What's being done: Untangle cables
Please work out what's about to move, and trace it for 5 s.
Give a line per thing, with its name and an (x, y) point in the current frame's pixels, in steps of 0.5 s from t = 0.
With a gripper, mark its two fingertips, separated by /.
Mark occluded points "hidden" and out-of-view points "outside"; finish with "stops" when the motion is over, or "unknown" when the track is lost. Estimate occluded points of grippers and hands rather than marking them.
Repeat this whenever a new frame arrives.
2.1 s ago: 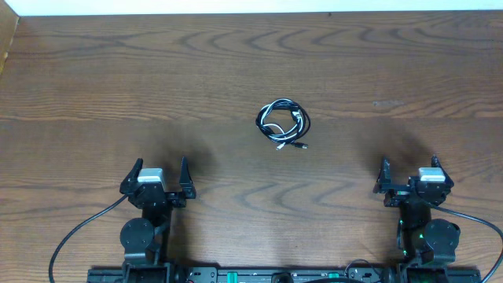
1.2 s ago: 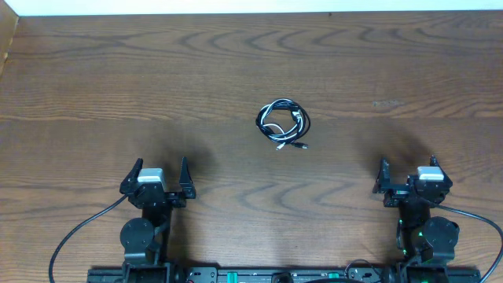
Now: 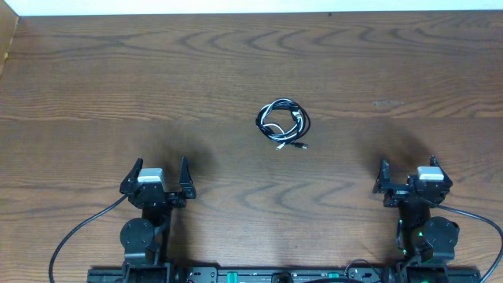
robot's left gripper: (148, 161)/(188, 162) (148, 161)/(188, 162) (148, 161)/(188, 162) (148, 160)/(188, 162) (148, 161)/(188, 162) (148, 161)/(188, 162) (148, 161)/(188, 163) (147, 153)/(187, 154) (147, 138)/(188, 141) (151, 148)/(190, 148) (149, 141)/(188, 141)

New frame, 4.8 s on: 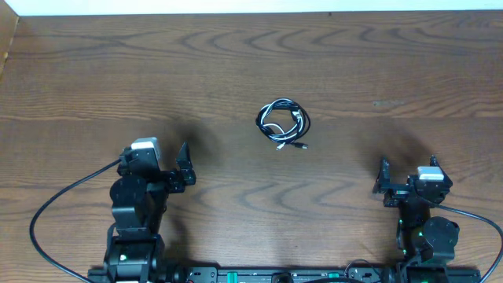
robot's left gripper: (151, 146)/(189, 145) (144, 122)/(185, 122) (168, 106)/(207, 110) (193, 97)/(230, 106) (204, 95)/(240, 105) (219, 87)/(254, 93) (235, 96)/(270, 100) (245, 114)/(278, 113) (248, 111)/(277, 110) (253, 121)/(271, 113) (259, 126)/(268, 120)
robot's right gripper: (383, 157)/(429, 158) (383, 157)/(429, 158) (383, 157)/(429, 158) (383, 157)/(429, 158) (383, 157)/(429, 158) (383, 157)/(429, 158) (383, 157)/(429, 158) (371, 160)/(414, 156) (367, 143)/(410, 134) (361, 123)/(401, 118) (360, 123)/(389, 120)

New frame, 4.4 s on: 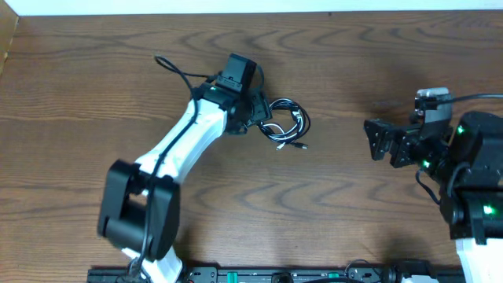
black cable: (284, 123) (290, 122) (296, 120) (305, 119) (311, 123) (304, 126) (302, 131) (303, 136) (305, 142) (306, 146) (302, 148)
white cable: (282, 123) (289, 120) (295, 118) (304, 116) (310, 121) (304, 125) (302, 131) (303, 137) (304, 142) (307, 146) (302, 146)
robot's left gripper: (252, 117)/(272, 110) (258, 125)/(269, 119) (264, 122)/(266, 121) (287, 97)/(289, 97) (293, 104)/(294, 104) (292, 111)/(293, 111) (302, 118)/(303, 118) (302, 120)/(303, 120) (305, 123)/(306, 123) (305, 122)/(306, 122) (298, 116)/(299, 116)
robot's right gripper: (364, 123)/(406, 117) (360, 123)/(390, 120) (360, 123)/(387, 121) (353, 116)/(375, 116) (323, 110)/(337, 116) (314, 121)/(327, 129) (330, 128)/(343, 134) (335, 116)/(355, 114) (324, 135)/(334, 123) (321, 133)/(321, 132) (327, 128)/(327, 128)

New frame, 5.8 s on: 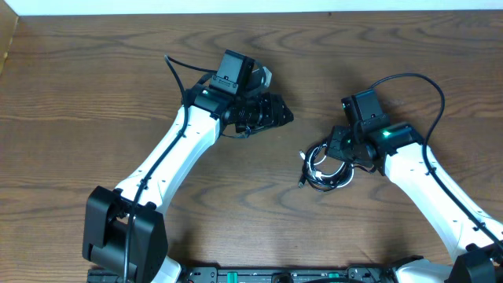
black cable: (325, 165) (325, 165) (325, 164) (322, 160) (320, 157) (316, 155) (315, 150) (315, 143) (313, 147) (300, 151) (304, 139)
white cable: (328, 164) (328, 164) (327, 163) (325, 158) (322, 155) (319, 153) (318, 148) (318, 143) (316, 146) (304, 151) (307, 137)
robot's left gripper: (278, 119)/(295, 115) (291, 131)/(306, 134) (317, 146)/(328, 151) (314, 144)/(321, 148) (305, 143)/(316, 148) (303, 140)/(312, 144) (306, 137)/(307, 138) (308, 126)/(310, 126) (314, 129)/(315, 130) (311, 126)/(312, 126) (308, 117)/(309, 117)
robot's right gripper: (336, 148)/(336, 148) (362, 140)/(374, 146) (365, 145)/(378, 151) (364, 145)/(379, 151) (364, 146)/(379, 152) (364, 146)/(379, 152) (348, 129)/(360, 134) (320, 114)/(331, 120) (314, 113)/(324, 120) (315, 123)/(320, 128) (312, 117)/(320, 124)

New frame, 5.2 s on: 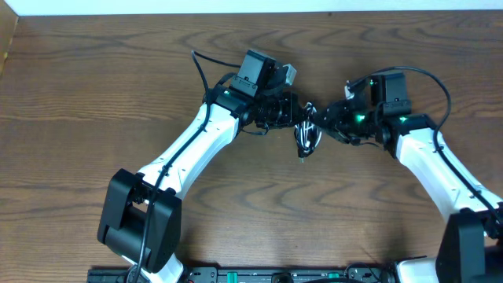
black cable: (307, 132) (299, 133) (290, 135) (281, 136) (281, 148) (292, 143) (284, 148) (284, 147) (284, 145) (285, 148) (305, 155)
white cable: (308, 129) (300, 130) (293, 132) (285, 134) (284, 145) (296, 139) (286, 144) (286, 143) (285, 141) (287, 145) (306, 153)
robot's left gripper: (307, 114)/(308, 114) (307, 114)/(308, 114) (293, 111)/(294, 111) (288, 121)/(289, 121) (300, 146)/(301, 147) (299, 118)/(311, 122) (279, 132)/(294, 135) (262, 130)/(274, 131) (261, 135)/(272, 135) (272, 137)/(276, 137) (285, 147)/(293, 146)
robot's right gripper: (311, 118)/(318, 125) (305, 115)/(311, 120) (341, 140)/(341, 140) (358, 136)/(362, 138) (357, 138)/(362, 141) (352, 135)/(366, 141) (351, 136)/(367, 143) (351, 136)/(367, 144) (351, 136)/(367, 144) (351, 135)/(367, 143) (349, 133)/(365, 140)

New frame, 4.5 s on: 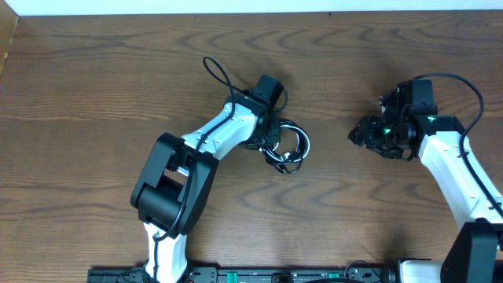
black cable: (285, 148) (305, 155) (316, 160) (318, 158) (285, 128) (290, 133) (293, 137) (288, 141) (284, 146) (274, 144) (269, 143)
white cable: (287, 145) (306, 153) (316, 157) (318, 155) (288, 125) (292, 129) (294, 134) (290, 138) (287, 142) (276, 141) (271, 140)
robot's left gripper: (272, 137)/(276, 137) (285, 147)/(293, 146) (295, 151)/(304, 152) (302, 147)/(304, 147) (296, 121)/(297, 121) (299, 123)/(300, 123) (299, 124)/(300, 124) (299, 124)/(300, 124) (300, 123)/(301, 123) (268, 111)/(269, 111) (276, 118)/(277, 118)
robot's right gripper: (351, 135)/(367, 143) (349, 133)/(365, 140) (349, 133)/(365, 140) (344, 132)/(359, 138) (323, 113)/(334, 117) (305, 106)/(313, 109) (296, 114)/(301, 116) (299, 120)/(303, 122) (309, 134)/(309, 134) (328, 145)/(328, 145) (278, 132)/(288, 132)

